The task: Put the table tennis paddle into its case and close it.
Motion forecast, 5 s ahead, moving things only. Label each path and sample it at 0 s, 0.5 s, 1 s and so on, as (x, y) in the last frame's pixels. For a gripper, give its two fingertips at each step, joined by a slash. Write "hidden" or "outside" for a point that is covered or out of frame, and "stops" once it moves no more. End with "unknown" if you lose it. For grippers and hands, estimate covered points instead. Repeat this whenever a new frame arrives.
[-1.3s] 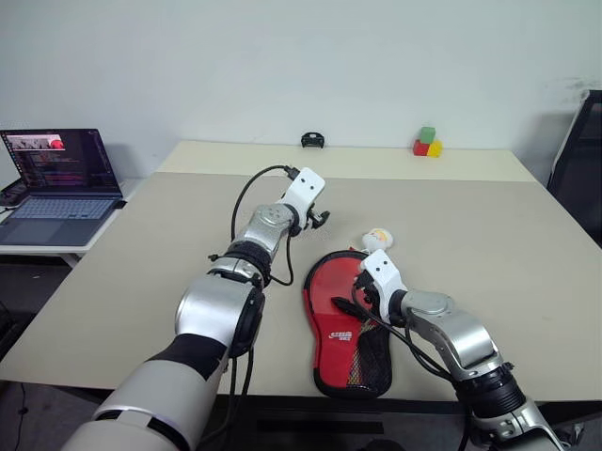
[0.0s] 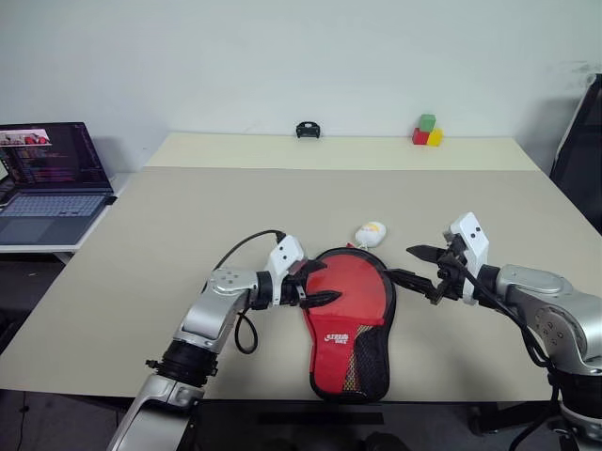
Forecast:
white and yellow plush zipper charm: (371, 234) (371, 234) (371, 234) (370, 234) (372, 230) (397, 240) (431, 286) (442, 349) (436, 406) (418, 429) (396, 426)
red and black paddle case: (349, 321) (349, 321) (349, 321) (349, 321) (349, 321) (349, 322) (352, 326) (361, 333) (365, 337) stops
left gripper: (341, 294)/(327, 266) (352, 297)/(339, 268) (353, 302)/(340, 271) (353, 304)/(340, 273) (356, 304)/(344, 273) (359, 304)/(349, 273) (361, 308)/(351, 277) (366, 313)/(357, 282) stops
right gripper: (383, 272)/(406, 249) (370, 239)/(395, 223) (358, 233)/(379, 216) (354, 234)/(367, 219) (361, 231)/(368, 223) (387, 241)/(394, 233) (421, 289)/(429, 279) (432, 358)/(439, 345) (427, 419)/(433, 401) (409, 447)/(415, 424) (399, 416)/(404, 386)

